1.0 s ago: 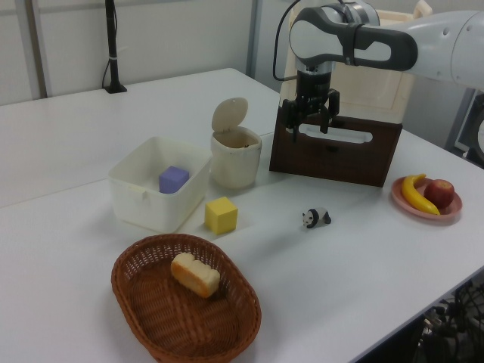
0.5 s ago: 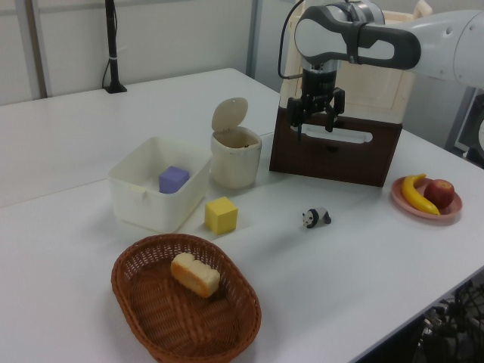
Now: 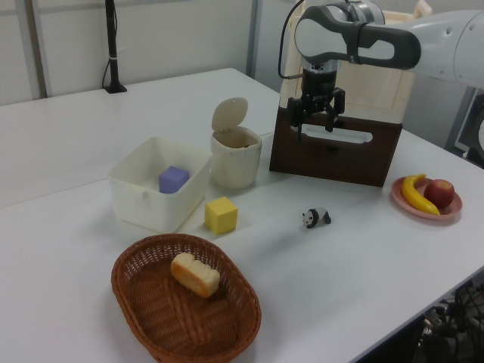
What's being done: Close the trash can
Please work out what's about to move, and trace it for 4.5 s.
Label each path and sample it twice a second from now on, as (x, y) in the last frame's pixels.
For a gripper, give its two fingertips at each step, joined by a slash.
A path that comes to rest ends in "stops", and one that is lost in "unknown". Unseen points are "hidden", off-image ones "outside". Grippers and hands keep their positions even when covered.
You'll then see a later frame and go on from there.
cream trash can lid: (230, 115) (230, 115) (230, 115) (230, 115) (230, 115) (230, 115) (233, 120) (236, 129) (237, 138) (237, 138)
gripper: (328, 131)/(298, 138) (328, 132)/(302, 139) (312, 135)/(307, 136) (280, 104)/(276, 105) (237, 88)/(233, 88) (234, 78)/(231, 79) (235, 104)/(231, 104) (244, 125)/(241, 126) (246, 139)/(243, 140) (251, 127)/(247, 128)

